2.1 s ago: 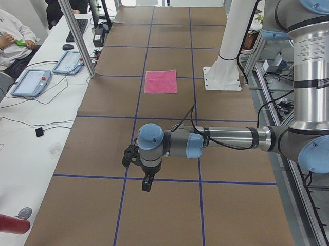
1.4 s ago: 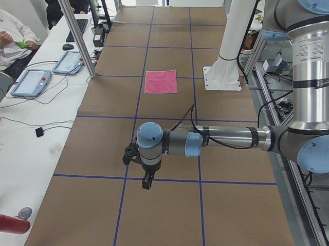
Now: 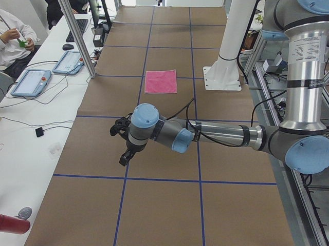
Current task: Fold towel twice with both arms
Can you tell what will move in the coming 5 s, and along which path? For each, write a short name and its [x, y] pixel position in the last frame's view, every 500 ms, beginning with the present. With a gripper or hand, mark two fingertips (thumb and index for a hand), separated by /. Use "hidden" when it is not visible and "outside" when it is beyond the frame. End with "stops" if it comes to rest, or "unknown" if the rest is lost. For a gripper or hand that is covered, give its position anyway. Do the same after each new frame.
green-handled reacher tool: [13, 31] [18, 40] [21, 43] stops
hand on the left: [16, 31]/[20, 36] [14, 34]/[17, 38] [13, 35]/[16, 39] stops
hand on the right: [27, 39]/[25, 47] [26, 38]/[26, 44] [26, 37]/[28, 43] [27, 38]/[31, 44] stops
robot's left gripper: [125, 161]/[137, 147] [122, 147]/[136, 135] [131, 128]/[141, 116] [139, 110]/[146, 97] [150, 95]/[153, 83] [157, 94]/[158, 82] stops
robot's right gripper: [160, 6]/[157, 1] [159, 9]/[156, 5] [155, 21]/[153, 17] [155, 33]/[155, 30] [158, 46]/[159, 44] [161, 55]/[164, 53] [166, 62]/[171, 60] [171, 67]/[177, 66] [171, 70]/[176, 68] [172, 70]/[177, 69] [174, 71]/[177, 70]

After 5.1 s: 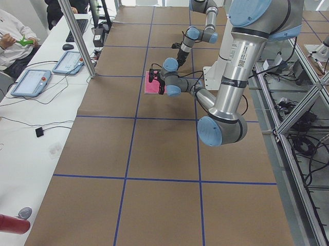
robot's left gripper: [160, 93]/[160, 81] [160, 93]/[160, 81] [160, 93]/[160, 81] [160, 93]/[161, 81] [167, 92]/[167, 81] [171, 91]/[171, 83] [173, 92]/[170, 83] [173, 92]/[170, 84] [175, 93]/[172, 84] stops

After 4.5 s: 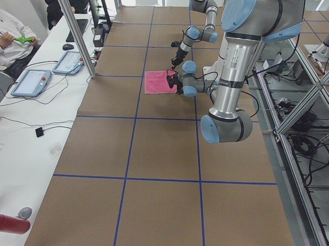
green-handled reacher tool: [22, 39] [22, 39] [22, 39] [22, 39] [22, 39] [22, 39] [22, 39] [22, 39] [22, 39] [17, 29] [14, 21]
hand on the left: [11, 35]/[14, 39] [11, 35]/[14, 39] [11, 35]/[14, 39] [11, 35]/[14, 39] [11, 35]/[14, 39] [11, 35]/[14, 39] [11, 35]/[14, 39] [11, 35]/[14, 39] [11, 35]/[14, 39] [14, 29]/[17, 34] [16, 26]/[19, 30]
hand on the right: [30, 38]/[31, 43] [30, 38]/[31, 43] [30, 38]/[31, 43] [30, 38]/[31, 43] [30, 38]/[31, 43] [30, 38]/[31, 43] [30, 38]/[31, 43] [30, 38]/[31, 43] [30, 38]/[31, 43] [26, 36]/[27, 42] [21, 35]/[22, 41]

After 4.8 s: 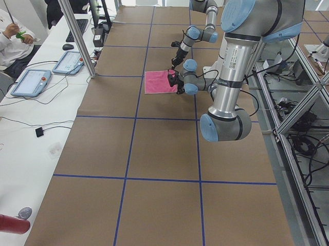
green-handled reacher tool: [12, 20] [18, 22] [23, 23] [26, 23] [24, 20] [14, 28] [8, 34] stops
hand on the left: [16, 25]/[19, 30] [16, 27]/[19, 31] [17, 28]/[19, 33] [17, 29]/[19, 34] [16, 28]/[18, 33] [9, 28]/[11, 32] [2, 28]/[4, 33] [3, 30]/[4, 34] [6, 32]/[9, 35] [10, 33]/[13, 37] [12, 33]/[15, 37]
hand on the right: [23, 35]/[24, 42] [19, 35]/[20, 41] [16, 35]/[17, 40] [13, 34]/[14, 39] [14, 34]/[14, 39] [13, 34]/[13, 39] [15, 34]/[15, 40] [18, 35]/[19, 40] stops
robot's left gripper: [177, 93]/[175, 85] [177, 92]/[175, 84] [177, 92]/[174, 84] [176, 91]/[174, 84] [175, 89]/[173, 83] [174, 88]/[173, 82] [174, 87]/[173, 83] [174, 86]/[174, 85] [174, 82]/[174, 81] [174, 80]/[174, 80] [168, 80]/[168, 80]
robot's right gripper: [173, 69]/[173, 69] [173, 69]/[173, 69] [173, 69]/[173, 69] [173, 69]/[173, 69] [173, 69]/[173, 69] [173, 69]/[173, 69] [173, 69]/[173, 69] [173, 69]/[173, 69] [172, 67]/[172, 67] [174, 65]/[174, 65] [169, 63]/[169, 63]

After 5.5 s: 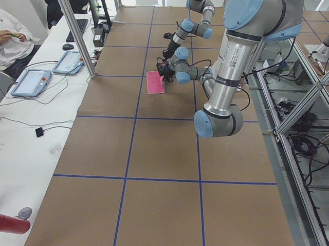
robot's left gripper: [164, 80]/[164, 80] [159, 81]/[159, 81] [155, 82]/[155, 81] [156, 81]/[156, 81] [154, 82]/[154, 82] [151, 85]/[151, 84] [147, 88]/[145, 80] [150, 85]/[147, 75] [148, 81]/[146, 70] [153, 92]/[151, 81] [158, 92]/[153, 83]
robot's right gripper: [164, 62]/[164, 62] [158, 63]/[158, 63] [155, 64]/[155, 64] [154, 65]/[154, 65] [154, 65]/[154, 65] [151, 66]/[152, 66] [143, 63]/[150, 63] [145, 61]/[152, 59] [148, 55]/[153, 52] [148, 51]/[151, 46] [149, 49]/[152, 44]

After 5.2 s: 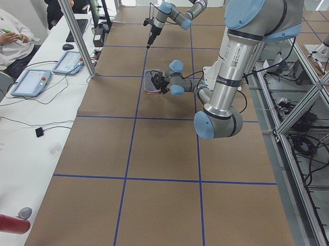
pink and grey towel: [153, 82] [153, 82] [153, 82] [153, 82] [153, 82] [152, 82] [152, 81] [151, 78] [151, 74] stops
green-handled reacher tool: [10, 34] [8, 34] [5, 35] [3, 35] [2, 32] [2, 31] [2, 30] hidden hidden hidden hidden
hand on the right: [20, 35]/[23, 41] [20, 36]/[24, 42] [20, 37]/[25, 42] [20, 37]/[24, 42] [13, 36]/[13, 41] [15, 37]/[17, 42] [18, 39]/[24, 43] [21, 40]/[26, 45] [24, 42]/[27, 47] stops
robot's left gripper: [160, 93]/[155, 84] [162, 94]/[157, 86] [161, 93]/[158, 88] [160, 94]/[158, 89] [160, 93]/[158, 89] [160, 92]/[159, 89] [158, 89]/[158, 88] [156, 76]/[156, 76] [154, 68]/[154, 68] [151, 64]/[151, 64] [148, 64]/[148, 63]

